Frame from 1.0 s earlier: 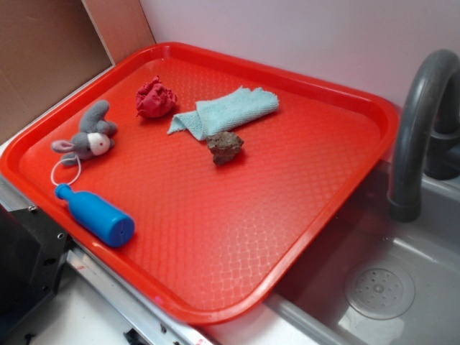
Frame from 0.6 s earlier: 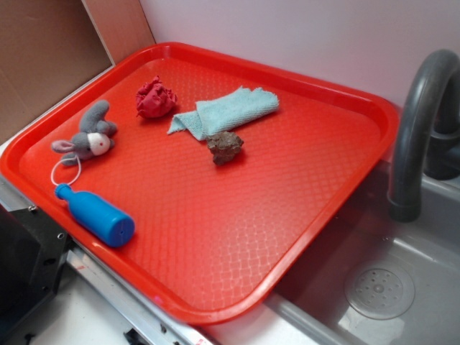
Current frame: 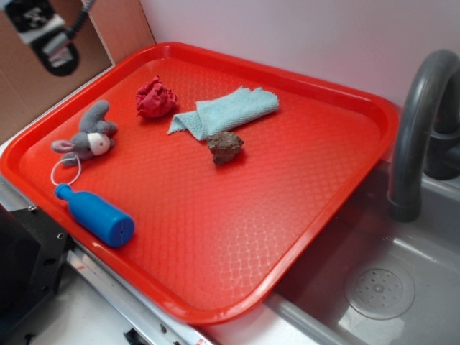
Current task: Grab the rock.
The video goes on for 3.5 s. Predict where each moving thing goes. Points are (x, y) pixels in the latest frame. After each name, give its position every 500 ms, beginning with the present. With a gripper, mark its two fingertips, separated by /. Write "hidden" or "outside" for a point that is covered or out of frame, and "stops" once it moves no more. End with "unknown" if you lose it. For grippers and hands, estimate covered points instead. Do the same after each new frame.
brown rock: (225, 147) (225, 147) (225, 147) (225, 147) (225, 147) (221, 147) (199, 143) (135, 68)
robot's right gripper: (44, 36)/(69, 60) (137, 53)/(155, 90) (194, 87)/(206, 128) (212, 122)/(223, 162) (230, 140)/(238, 180) (234, 146)/(242, 178) (195, 129)/(206, 154) (105, 48)/(128, 60)

